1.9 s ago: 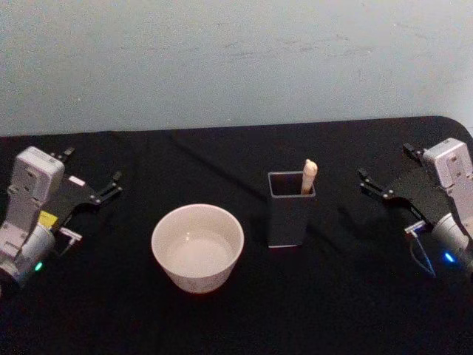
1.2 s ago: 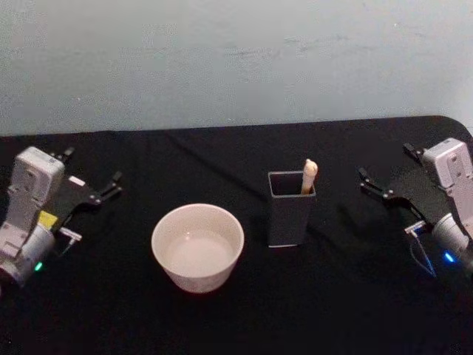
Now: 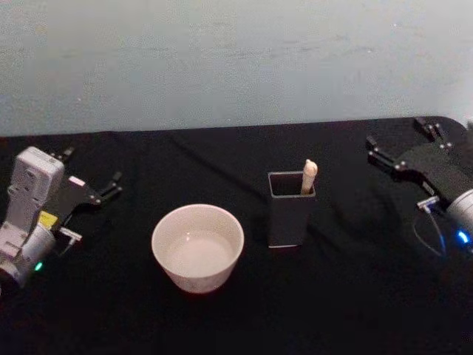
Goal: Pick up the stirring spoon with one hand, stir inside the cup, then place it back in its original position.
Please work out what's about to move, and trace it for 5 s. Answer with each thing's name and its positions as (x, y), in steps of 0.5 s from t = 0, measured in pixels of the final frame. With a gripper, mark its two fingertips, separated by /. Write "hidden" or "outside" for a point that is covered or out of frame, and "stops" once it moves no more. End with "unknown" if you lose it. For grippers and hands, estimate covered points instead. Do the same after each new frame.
robot's right gripper: (372, 141)/(418, 122) (352, 142)/(395, 117) (315, 188)/(352, 157) (297, 190)/(334, 162) (290, 184)/(326, 158) (288, 180)/(325, 155) (288, 181)/(325, 156) (293, 176)/(319, 158) (303, 171)/(312, 165) (304, 171)/(311, 165) (305, 165)/(313, 159)

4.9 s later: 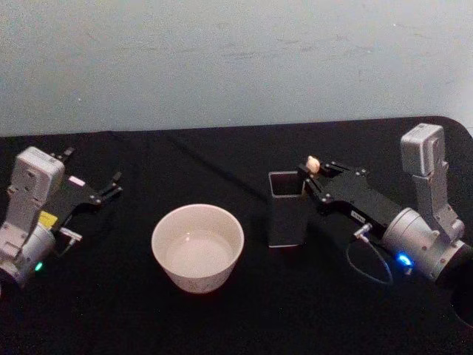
metal spoon with beige handle: (304, 192) (305, 179) (307, 164) (308, 142) (290, 140) (260, 167) (237, 192) (227, 207) (224, 221) (214, 227) (198, 228)
robot's right gripper: (305, 167)/(313, 162) (310, 151)/(318, 146) (316, 130)/(324, 126) (326, 102)/(334, 98) (307, 96)/(315, 92) (270, 123)/(277, 119) (244, 151)/(250, 146) (228, 170)/(234, 164) (222, 189)/(229, 182) (210, 203)/(216, 195) (185, 210)/(191, 202)

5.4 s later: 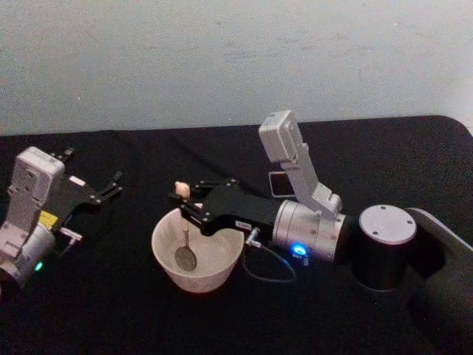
metal spoon with beige handle: (185, 229) (204, 222) (222, 221) (216, 234) (199, 235) (206, 225) (212, 215) (212, 220) (208, 236) (198, 233) (190, 220)
robot's right gripper: (175, 195)/(182, 188) (195, 178)/(201, 171) (218, 190)/(225, 182) (217, 210)/(222, 202) (192, 206)/(198, 197) (188, 183)/(195, 176) (206, 175)/(212, 168) (215, 192)/(221, 185) (209, 211)/(215, 203) (197, 206)/(203, 198) (190, 192)/(196, 185)

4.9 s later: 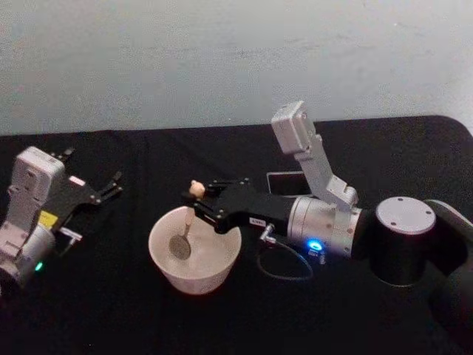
metal spoon with beige handle: (187, 223) (203, 212) (214, 230) (217, 220) (218, 203) (220, 185) (244, 170) (273, 155) (303, 141) (313, 146) (312, 158)
robot's right gripper: (189, 196)/(195, 188) (203, 183)/(209, 176) (217, 200)/(223, 193) (207, 200)/(213, 193) (206, 183)/(213, 175) (222, 156)/(229, 149) (255, 129)/(262, 123) (293, 110)/(300, 105) (320, 108)/(326, 102) (329, 114)/(335, 109) (326, 127)/(332, 122)

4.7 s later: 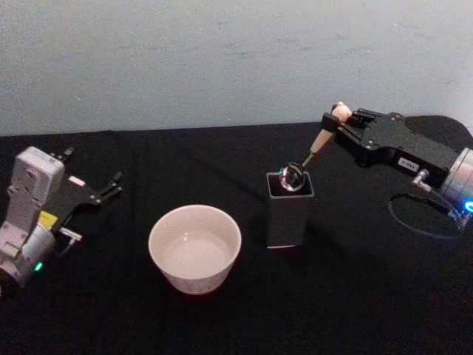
metal spoon with beige handle: (315, 149) (310, 163) (308, 177) (306, 190) (306, 197) (307, 197) (307, 197) (306, 196) (301, 192) stops
robot's right gripper: (329, 118)/(336, 112) (323, 132)/(330, 126) (318, 145)/(324, 140) (310, 166)/(316, 160) (309, 172)/(316, 167) (311, 171)/(318, 166) (311, 171)/(318, 166) (310, 172)/(318, 165) (302, 177)/(323, 159) (299, 181)/(328, 155) (342, 115)/(389, 97)

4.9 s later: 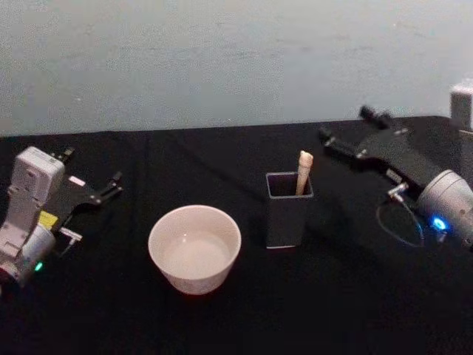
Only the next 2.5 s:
robot's right gripper: (331, 124)/(375, 104) (367, 148)/(415, 132) (367, 184)/(412, 168) stops

